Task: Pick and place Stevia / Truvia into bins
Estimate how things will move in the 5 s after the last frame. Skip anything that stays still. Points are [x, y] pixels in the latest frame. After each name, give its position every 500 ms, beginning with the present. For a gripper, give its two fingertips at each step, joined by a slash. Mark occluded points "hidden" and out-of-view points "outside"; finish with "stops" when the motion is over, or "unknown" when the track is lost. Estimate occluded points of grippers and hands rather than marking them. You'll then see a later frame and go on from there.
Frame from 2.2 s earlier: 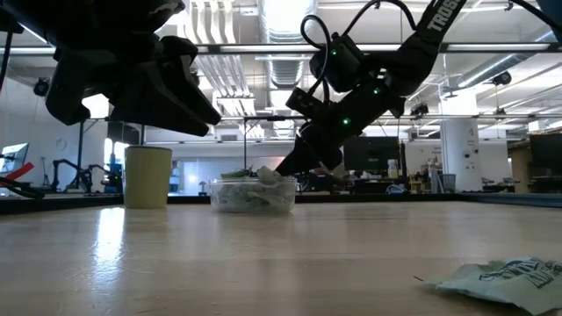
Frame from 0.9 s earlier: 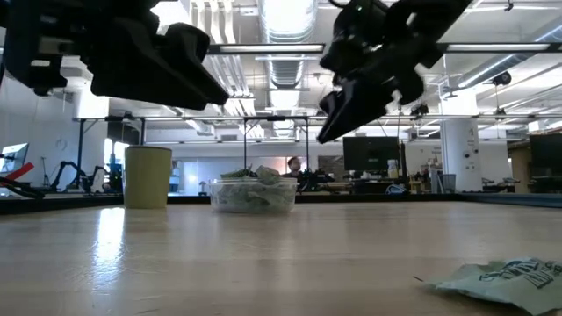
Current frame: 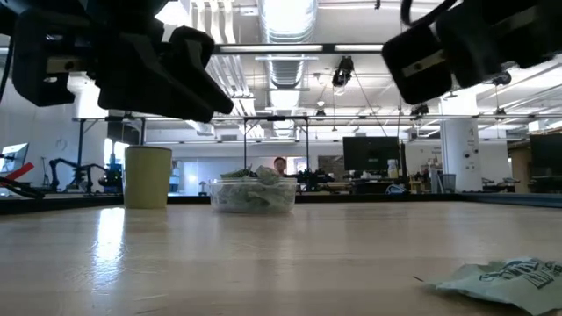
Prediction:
green stevia packet: [508, 283] [508, 283] [508, 283] [501, 274] [493, 266] [505, 262] [405, 220] [342, 146] [308, 128] [277, 127] [264, 135]
robot's left gripper: [230, 111]/[213, 118] [227, 116]/[211, 123] [224, 121]/[208, 129] [224, 121]/[208, 129] [222, 125]/[205, 134] [222, 125]/[205, 134] [224, 127]/[214, 138] [222, 127]/[214, 139] [210, 138]/[202, 151] [203, 138]/[194, 151] [203, 136]/[194, 149]
robot's right gripper: [516, 53]/[479, 69] outside/[560, 154] outside/[512, 205] outside/[461, 259] [552, 283]/[470, 267] [509, 266]/[502, 265] [425, 225]/[425, 225] [357, 156]/[357, 155] [323, 130]/[323, 129] [285, 128]/[285, 128] [272, 138]/[272, 138]

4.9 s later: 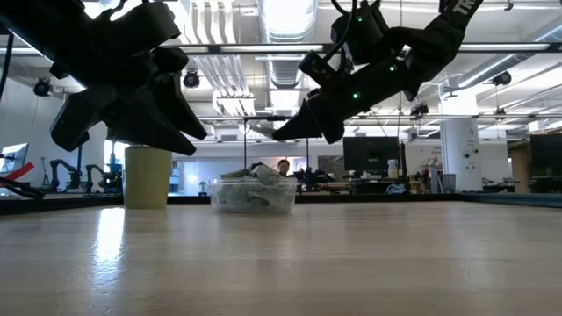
green stevia packet: [266, 133] [254, 147] [242, 162] [241, 171] stops
robot's left gripper: [203, 136]/[194, 149] [203, 136]/[194, 149] [199, 139]/[189, 152] [199, 139]/[189, 152] [198, 139]/[189, 152] [214, 113]/[207, 123] [254, 33]/[253, 36] [223, 52]/[222, 52] [165, 26]/[159, 21] [140, 25]/[133, 19] [141, 44]/[138, 38]
robot's right gripper: [274, 138]/[274, 138] [260, 147]/[260, 147] [252, 165]/[252, 165] [255, 166]/[256, 165] [253, 139]/[256, 137] [290, 55]/[288, 58] [338, 14]/[332, 19] outside/[369, 6] outside outside [467, 6]/[458, 13]

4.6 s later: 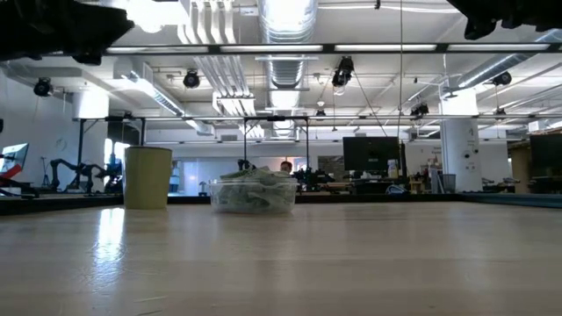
robot's left gripper: [137, 25]/[131, 18] [142, 50]/[138, 44] [142, 65]/[135, 59] [142, 70]/[135, 65] [143, 73]/[135, 68] [142, 84]/[135, 80] [142, 90]/[135, 87] [145, 97]/[141, 93] [146, 100]/[140, 97] [147, 107]/[141, 105] [147, 113]/[141, 111]
robot's right gripper: outside [465, 10]/[457, 17] [475, 3]/[464, 10] [458, 33]/[450, 40] [450, 54]/[444, 59] [447, 77]/[441, 81] stops

